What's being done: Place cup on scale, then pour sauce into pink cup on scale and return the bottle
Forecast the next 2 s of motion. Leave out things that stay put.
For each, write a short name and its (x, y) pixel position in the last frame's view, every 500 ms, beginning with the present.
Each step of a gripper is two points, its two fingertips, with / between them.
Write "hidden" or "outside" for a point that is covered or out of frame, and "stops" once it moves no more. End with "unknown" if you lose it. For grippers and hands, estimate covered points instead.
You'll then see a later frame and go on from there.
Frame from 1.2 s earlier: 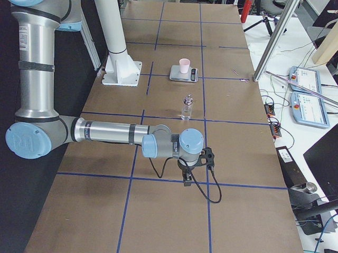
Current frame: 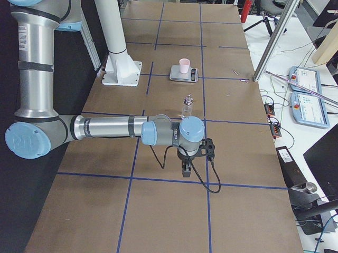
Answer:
robot's right gripper: (184, 154)/(185, 172) (182, 158)/(183, 176) (182, 160)/(182, 178) stops

